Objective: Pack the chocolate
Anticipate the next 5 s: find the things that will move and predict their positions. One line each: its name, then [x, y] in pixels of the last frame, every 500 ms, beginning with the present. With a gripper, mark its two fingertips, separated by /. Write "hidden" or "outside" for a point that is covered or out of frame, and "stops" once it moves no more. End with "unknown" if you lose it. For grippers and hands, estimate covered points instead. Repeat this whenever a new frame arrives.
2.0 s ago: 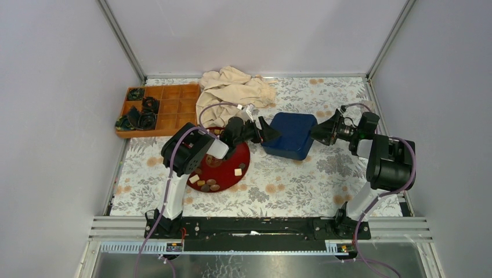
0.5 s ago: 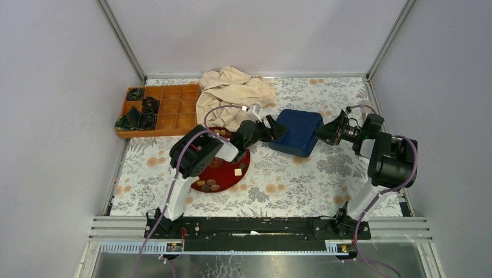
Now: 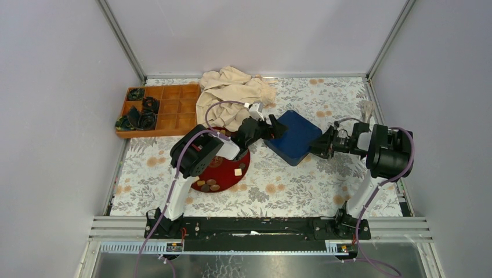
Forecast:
robot's left gripper: [274, 127]/[287, 127] [274, 126]/[286, 125] [272, 125]/[285, 123] [270, 126]/[283, 124] [267, 127]/[281, 124] [267, 130]/[281, 127] [268, 132]/[282, 129] [270, 137]/[284, 135] [275, 139]/[287, 138] [279, 142]/[285, 141] [277, 144]/[282, 142]
robot's right gripper: [307, 144]/[307, 150] [304, 146]/[304, 153] [300, 148]/[300, 155] [297, 152]/[297, 160] [295, 153]/[295, 161] [294, 155]/[296, 162] [294, 156]/[298, 162] [305, 146]/[309, 152] [311, 139]/[319, 143] stops

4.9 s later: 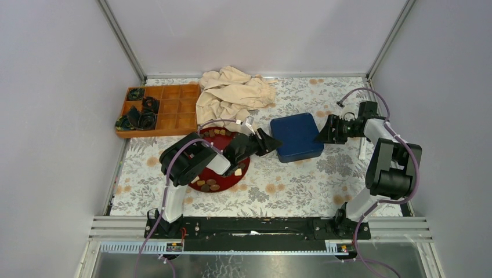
blue tin lid: [297, 134] [299, 134] [299, 134] [300, 130] [298, 124] [294, 110] [298, 91] [303, 87] [301, 93] [290, 125] [286, 126]
robot's left gripper: [277, 144]/[282, 142] [279, 143]/[282, 141] [285, 139]/[288, 138] [290, 138]/[291, 137] [286, 133]/[286, 132] [281, 123]/[281, 123] [285, 106]/[285, 106] [292, 106]/[292, 106] [251, 106]/[254, 107] [242, 112]/[246, 118] [271, 130]/[271, 130]
robot's right gripper: [314, 139]/[322, 141] [315, 140]/[325, 141] [313, 145]/[323, 146] [313, 145]/[323, 146] [317, 140]/[327, 141] [319, 119]/[327, 118] [317, 111]/[316, 115] [312, 100]/[312, 100] [311, 101]/[311, 102] [304, 129]/[304, 128] [299, 141]/[299, 141]

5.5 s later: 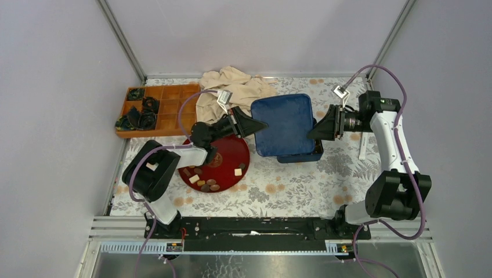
blue tin lid: [283, 125] [287, 127] [292, 129] [296, 131] [298, 131] [300, 130] [301, 131] [302, 132] [303, 133] stops
robot's left gripper: [267, 122]/[267, 122] [271, 120]/[270, 121] [241, 124]/[249, 123] [253, 142]/[261, 141] [259, 143]/[266, 141] [265, 141]/[272, 139] [273, 141]/[280, 139] [278, 141]/[283, 140] [280, 140]/[285, 140] stops
robot's right gripper: [307, 135]/[306, 132] [308, 128]/[308, 128] [305, 133]/[306, 133] [304, 132]/[304, 133] [306, 130]/[307, 131] [310, 130]/[310, 131] [312, 132]/[312, 132] [313, 132]/[314, 134] [316, 134]/[320, 139] [325, 134]/[331, 138] [322, 137]/[330, 141]

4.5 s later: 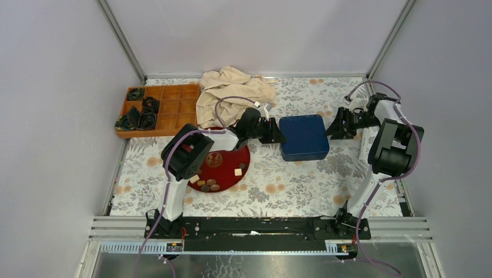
robot's left gripper: [281, 140]/[286, 139] [284, 140]/[288, 140] [283, 140]/[291, 140] [281, 140]/[288, 139] [274, 136]/[283, 135] [269, 101]/[281, 110] [277, 98]/[280, 98] [282, 115]/[286, 115] [279, 133]/[283, 133] [267, 121]/[272, 121] [278, 116]/[283, 116]
robot's right gripper: [325, 134]/[330, 138] [322, 137]/[330, 140] [325, 140]/[329, 142] [325, 140]/[328, 141] [325, 139]/[328, 141] [329, 125]/[337, 125] [316, 168]/[316, 167] [315, 161]/[315, 160] [328, 153]/[328, 151] [339, 149]/[340, 148] [339, 120]/[340, 120]

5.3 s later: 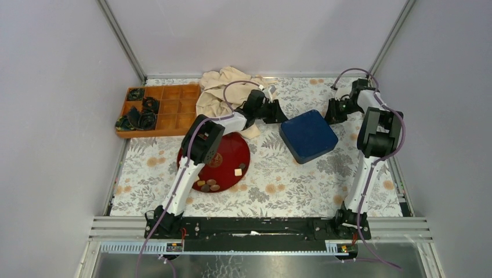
blue tin lid: [309, 134] [312, 143] [315, 152] [315, 154] [312, 153] [309, 153] [313, 152] stops
blue chocolate tin base: [308, 138] [311, 147] [313, 156] [314, 157] [311, 157] [308, 156] [312, 156] stops
robot's left gripper: [281, 119]/[286, 119] [275, 142]/[280, 141] [281, 154]/[286, 154] [270, 137]/[277, 137] [278, 142]/[287, 143] [284, 150]/[292, 151] [290, 170]/[297, 171] [262, 144]/[269, 144] [273, 155]/[285, 155] [279, 150]/[292, 150] [283, 147]/[287, 146]
robot's right gripper: [322, 124]/[323, 124] [312, 126]/[314, 126] [347, 107]/[363, 103] [334, 141]/[345, 146] [333, 146]/[341, 152] [323, 142]/[331, 146] [324, 123]/[333, 124] [329, 119]/[338, 115] [324, 131]/[333, 128] [319, 140]/[324, 138] [320, 137]/[325, 135]

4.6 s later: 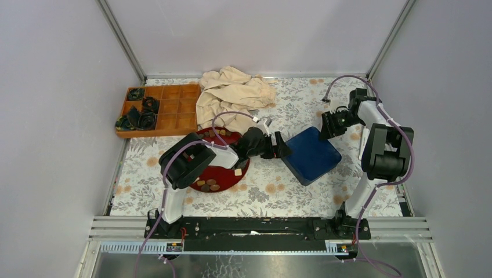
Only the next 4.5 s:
robot's left gripper: [278, 152]/[291, 151] [283, 146]/[287, 146] [285, 147]/[290, 147] [286, 147]/[291, 147] [285, 147]/[292, 147] [277, 145]/[286, 145] [283, 138]/[289, 138] [296, 160]/[302, 161] [266, 147]/[274, 147] [279, 144]/[289, 143]
robot's right gripper: [319, 139]/[323, 138] [320, 137]/[325, 135] [325, 127]/[332, 123] [321, 141]/[321, 140] [330, 138]/[331, 137] [331, 147]/[333, 145] [346, 178]/[346, 178] [339, 139]/[340, 139] [336, 128]/[341, 125] [321, 149]/[324, 146]

